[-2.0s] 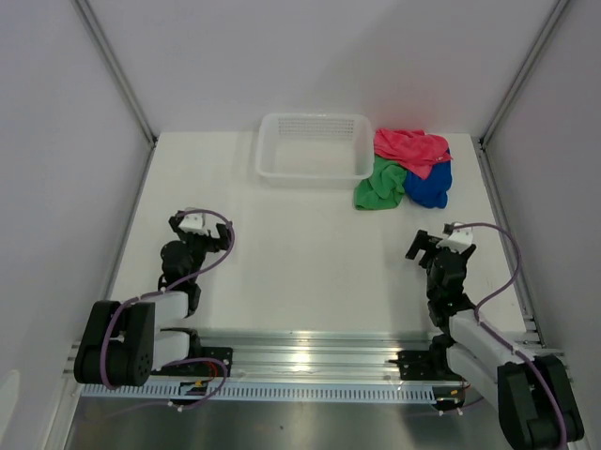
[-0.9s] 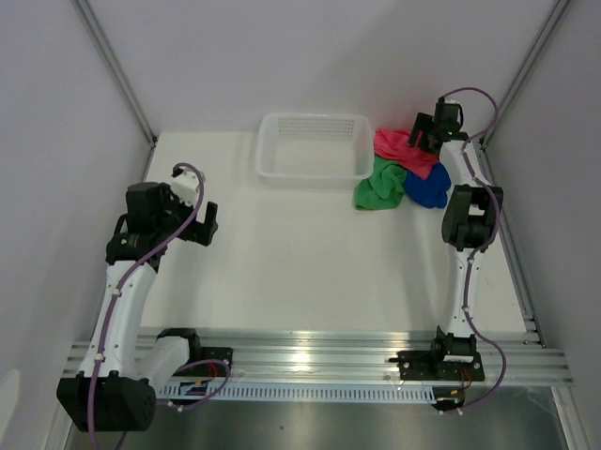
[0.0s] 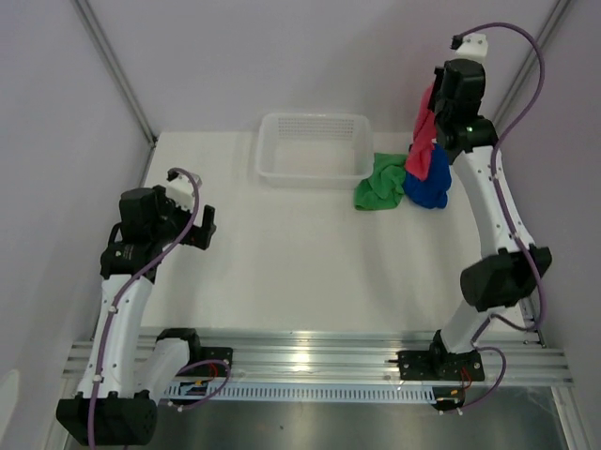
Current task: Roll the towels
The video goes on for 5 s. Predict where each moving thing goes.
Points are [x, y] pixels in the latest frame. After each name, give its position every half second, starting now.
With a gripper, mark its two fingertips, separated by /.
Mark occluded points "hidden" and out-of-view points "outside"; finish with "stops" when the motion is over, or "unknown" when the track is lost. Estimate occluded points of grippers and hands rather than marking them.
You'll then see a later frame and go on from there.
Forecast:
red towel: [424, 133] [322, 194] [291, 227] [274, 245] [275, 241] [279, 244] [285, 258] [296, 263] [301, 255] stops
robot's left gripper: [183, 214]/[214, 226] [175, 212]/[208, 225] [200, 225]/[225, 242] [212, 274]/[227, 295] [217, 277]/[217, 277] [205, 260]/[205, 260] [202, 264]/[202, 264] [222, 242]/[233, 253] [206, 230]/[225, 242] [213, 262]/[229, 277] [222, 269]/[222, 269]
robot's right gripper: [445, 89]/[445, 89] [316, 154]/[316, 154] [307, 205]/[333, 205] [330, 216]/[345, 215] [328, 216]/[341, 215] [337, 219]/[337, 219] [351, 239]/[351, 239] [365, 238]/[382, 238] [368, 230]/[385, 229] [345, 263]/[364, 260] [362, 261]/[362, 261]

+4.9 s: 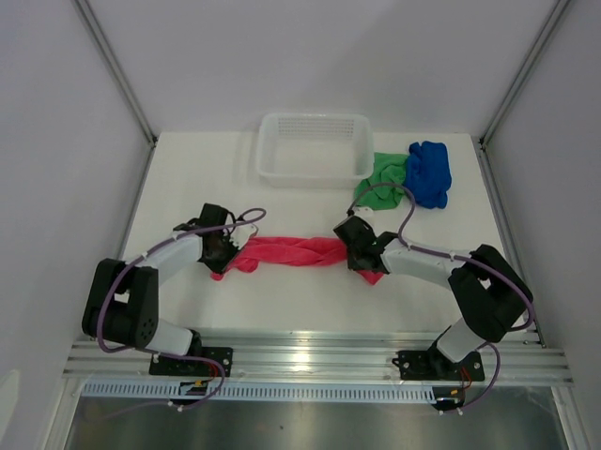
red towel: [301, 255] [293, 256] [289, 260] [288, 260] [289, 259] [296, 257] [297, 243] [298, 223] [303, 209] [308, 223] [299, 249]
robot's left gripper: [223, 270]/[223, 270] [204, 248]/[204, 248] [202, 236]/[202, 236] [191, 210]/[214, 225] [215, 270]/[223, 293] [216, 275]/[217, 279] [190, 232]/[190, 232] [178, 208]/[178, 208] [179, 179]/[179, 179] [192, 224]/[192, 224] [192, 263]/[192, 263]
robot's right gripper: [358, 261]/[358, 261] [380, 245]/[380, 245] [382, 243]/[382, 243] [373, 241]/[373, 241] [372, 244]/[372, 244] [375, 244]/[375, 244] [397, 221]/[397, 221] [414, 196]/[414, 196] [413, 173]/[413, 173] [408, 233]/[409, 232] [391, 256]/[392, 256]

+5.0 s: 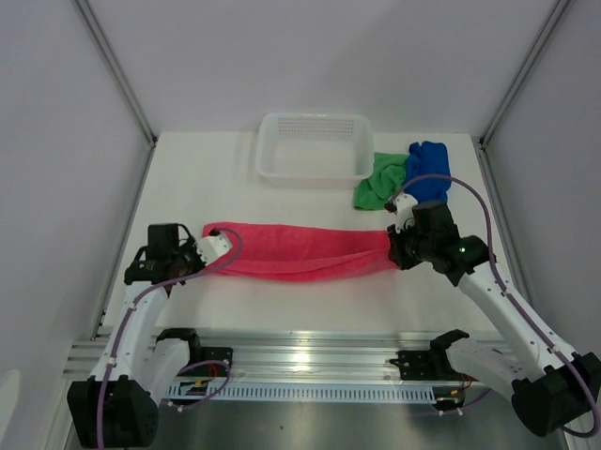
robot's left gripper: [192, 263]/[192, 263] [195, 269]/[195, 269] [198, 249]/[198, 249] [201, 235]/[201, 235] [201, 234]/[202, 234] [198, 228]/[204, 234] [193, 235]/[205, 245] [197, 259]/[208, 265] [204, 262]/[204, 262] [201, 279]/[201, 279] [182, 243]/[195, 255]
robot's right gripper: [390, 256]/[391, 256] [389, 259]/[390, 259] [397, 254]/[397, 254] [397, 252]/[397, 252] [397, 242]/[399, 242] [396, 242]/[403, 242] [401, 233]/[419, 235] [398, 272]/[412, 277] [399, 273]/[399, 273] [402, 275]/[402, 275] [403, 239]/[415, 243]

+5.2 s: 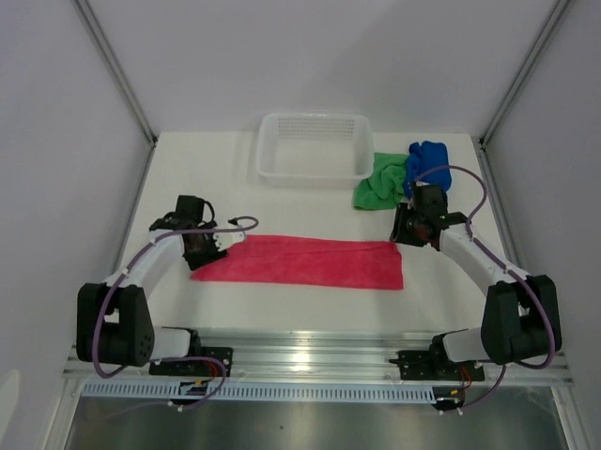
robot's left gripper: [197, 248]/[202, 263] [204, 241]/[207, 256] [204, 235]/[208, 248] [195, 219]/[205, 233] [196, 227]/[201, 234] [206, 247]/[209, 252] [206, 237]/[211, 243] [203, 225]/[210, 233] [200, 219]/[209, 227] [198, 236]/[208, 244] [199, 243]/[209, 251]
robot's right gripper: [391, 238]/[401, 240] [386, 239]/[397, 240] [386, 244]/[397, 244] [388, 243]/[399, 244] [391, 236]/[398, 236] [367, 253]/[367, 253] [364, 244]/[364, 244] [367, 240]/[367, 240] [369, 234]/[370, 234] [384, 243]/[386, 243] [392, 243]/[393, 244]

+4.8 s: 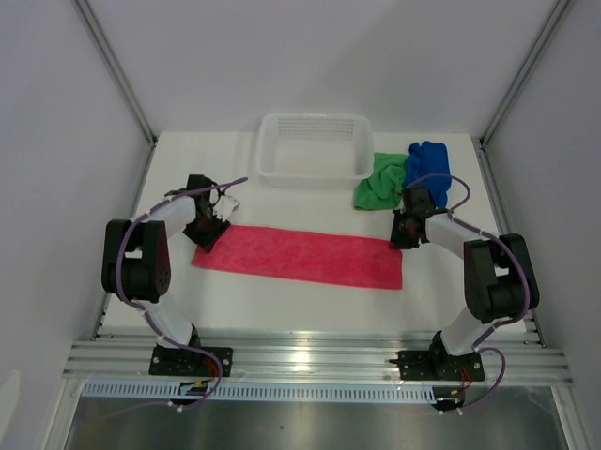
red towel: [298, 256] [299, 255] [299, 255] [299, 255] [299, 255] [303, 255] [326, 258] [323, 258] [310, 257] [296, 257] [285, 258]
robot's left gripper: [199, 243]/[209, 251] [200, 243]/[210, 251] [194, 243]/[207, 251] [195, 253]/[208, 260] [196, 253]/[209, 260] [196, 253]/[209, 260] [200, 254]/[213, 261] [203, 254]/[216, 261] [211, 258]/[223, 264] [222, 266]/[232, 270] [230, 268]/[236, 269]
robot's right gripper: [392, 245]/[392, 246] [396, 233]/[398, 234] [399, 252]/[415, 260] [398, 279]/[408, 288] [396, 276]/[404, 284] [400, 277]/[400, 277] [429, 271]/[429, 271] [416, 255]/[416, 255] [352, 241]/[352, 241] [297, 250]/[297, 250] [266, 250]/[266, 250]

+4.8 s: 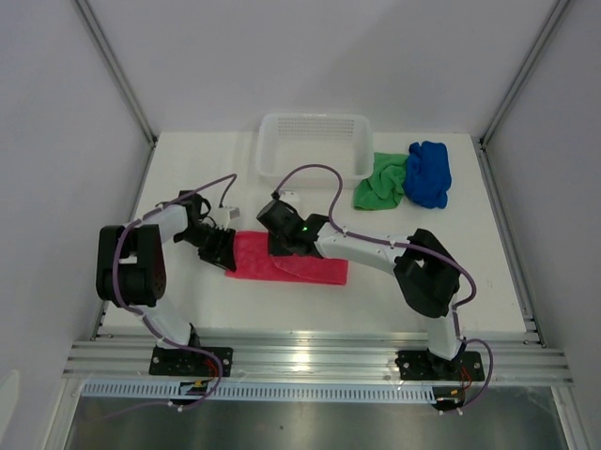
red towel: [287, 258] [279, 259] [274, 260] [272, 260] [271, 260] [271, 260] [271, 260] [271, 256] [267, 257] [264, 257] [261, 258]
robot's left gripper: [228, 268]/[236, 269] [232, 268]/[234, 269] [230, 268]/[235, 269] [210, 252]/[223, 256] [231, 247]/[243, 252] [234, 249]/[244, 253] [243, 252]/[243, 252] [242, 242]/[242, 242] [229, 240]/[229, 240] [221, 247]/[221, 247] [219, 255]/[219, 255]
robot's right gripper: [273, 249]/[273, 249] [249, 252]/[249, 252] [240, 257]/[240, 257] [228, 256]/[241, 256] [298, 238]/[308, 240] [328, 252]/[337, 254] [324, 254]/[334, 256] [323, 253]/[334, 256] [316, 254]/[329, 256] [307, 250]/[321, 252] [304, 246]/[317, 248]

